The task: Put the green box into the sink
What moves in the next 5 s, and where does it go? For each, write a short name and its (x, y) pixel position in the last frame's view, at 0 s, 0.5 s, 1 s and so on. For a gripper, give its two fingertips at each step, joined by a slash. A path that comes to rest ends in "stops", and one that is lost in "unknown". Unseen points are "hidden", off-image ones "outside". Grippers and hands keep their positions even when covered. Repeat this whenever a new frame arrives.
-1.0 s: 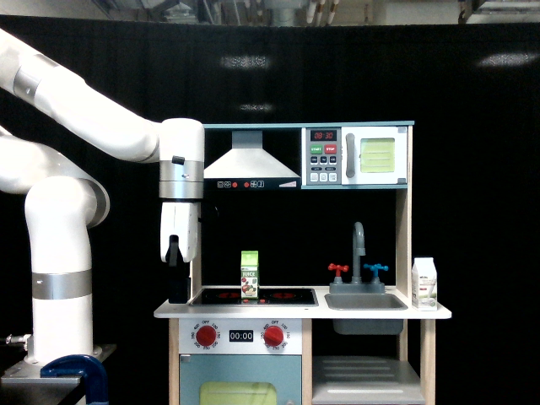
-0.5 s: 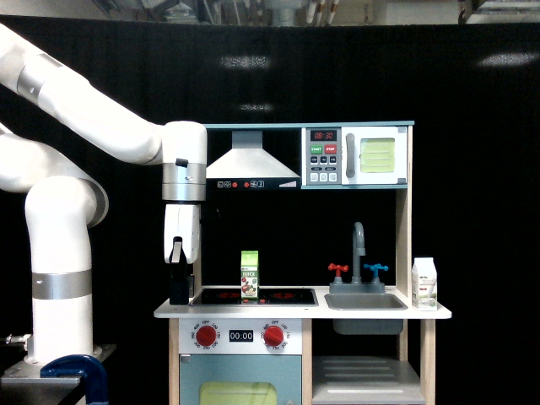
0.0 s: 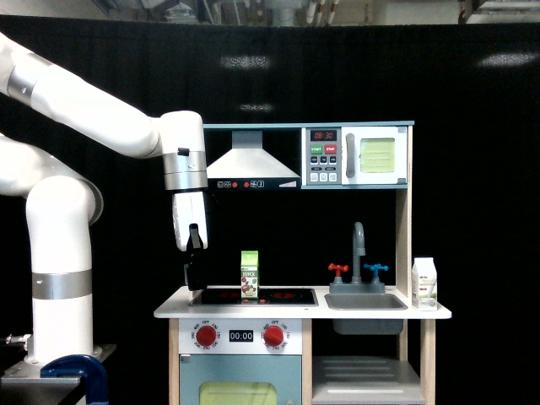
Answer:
green juice carton: (250, 274) (250, 274) (250, 274) (250, 274) (250, 274) (250, 274) (250, 274) (250, 274) (250, 274) (250, 274) (271, 261)
gripper: (193, 281)/(199, 288) (211, 276)/(242, 277) (221, 271)/(263, 269) (225, 271)/(268, 270) (222, 271)/(265, 271) (216, 269)/(258, 268) (217, 271)/(258, 270) (224, 269)/(264, 268) (230, 269)/(268, 268) (249, 273)/(256, 272) (281, 260)/(281, 260)

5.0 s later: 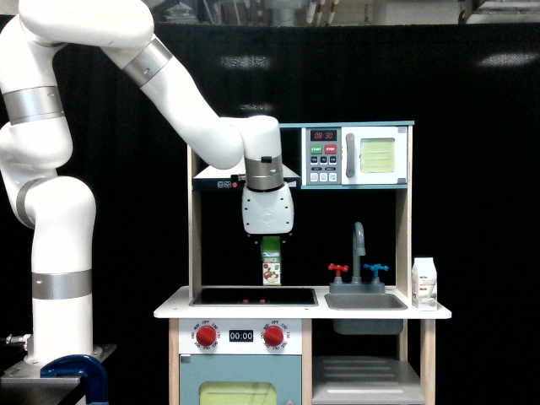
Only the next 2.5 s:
green juice carton: (271, 261) (328, 266) (354, 262) (355, 269) (363, 314) (363, 314)
gripper: (281, 260)/(281, 260) (326, 262)/(326, 262) (353, 263)/(353, 263) (343, 262)/(375, 262) (337, 262)/(378, 261) (309, 252)/(351, 251)

